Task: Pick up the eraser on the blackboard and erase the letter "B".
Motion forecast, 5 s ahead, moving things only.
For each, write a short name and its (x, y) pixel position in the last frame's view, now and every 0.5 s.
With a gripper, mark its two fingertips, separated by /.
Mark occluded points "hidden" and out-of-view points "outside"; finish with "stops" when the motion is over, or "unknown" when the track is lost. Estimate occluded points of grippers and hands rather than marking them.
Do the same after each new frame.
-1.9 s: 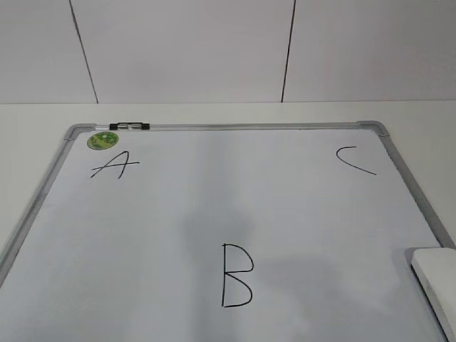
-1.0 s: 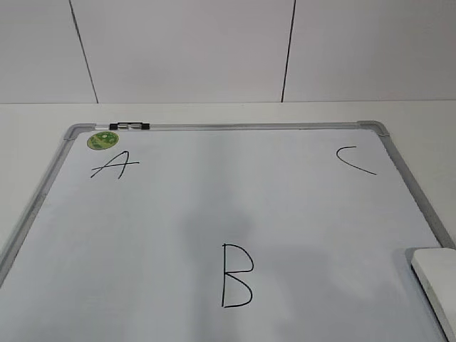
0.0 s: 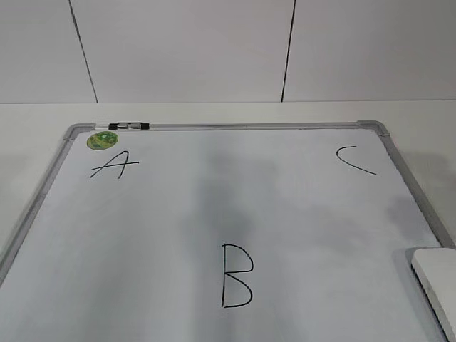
robot's left gripper: outside outside (5, 195)/(22, 196) (23, 191)/(39, 193) (27, 203)/(42, 204) (36, 204)/(38, 204) stops
robot's right gripper: outside outside outside outside outside outside outside outside outside outside (445, 295)/outside

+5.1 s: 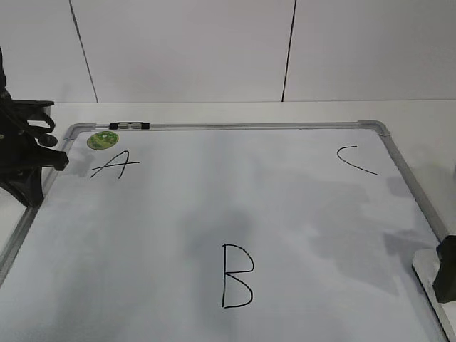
white board eraser: (453, 295) (453, 295) (454, 295) (455, 295) (455, 295) (455, 295) (455, 295) (455, 278) (419, 270) (359, 261) (337, 262)
robot's right gripper: (443, 301)/outside (438, 308)/outside (440, 310)/outside (441, 310)/outside (439, 312)/outside (442, 312)/outside (443, 312)/outside (450, 294)/outside (406, 263)/(455, 266) (318, 251)/(361, 244) (309, 267)/(350, 260)

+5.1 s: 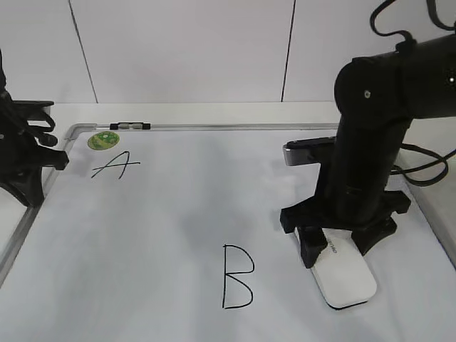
white board eraser: (336, 264) (255, 286) (217, 298) (273, 248) (288, 235) (201, 286) (213, 268) (265, 222) (321, 181) (381, 170) (420, 198)
robot's right gripper: (306, 270)/(347, 261) (224, 298)/(265, 278) (187, 319)/(229, 291) (249, 248)/(289, 240) (276, 234)/(314, 223) (166, 301)/(208, 273) (172, 285)/(212, 260) (264, 211)/(299, 200) (288, 176)/(324, 168) (360, 167)/(401, 165) (392, 196)/(432, 196)

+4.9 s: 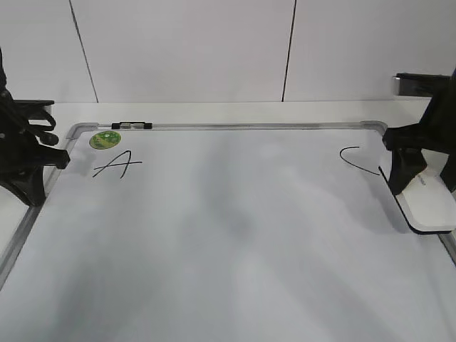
white board eraser: (421, 197) (417, 206) (413, 210) stops
robot's left gripper: (40, 204)/(41, 204) (40, 204)/(41, 204) (40, 204)/(41, 204) (40, 204)/(41, 204) (40, 205)/(41, 205) (40, 205)/(41, 205) (39, 205)/(42, 205) (23, 196)/(44, 197) (9, 153)/(31, 154) outside/(3, 79) outside
robot's right gripper: (394, 192)/(435, 192) (391, 206)/(431, 205) (388, 210)/(427, 210) (390, 210)/(429, 209) (388, 212)/(433, 211) (393, 173)/(440, 171) (400, 139)/(446, 138) (413, 115)/outside (447, 67)/outside outside outside

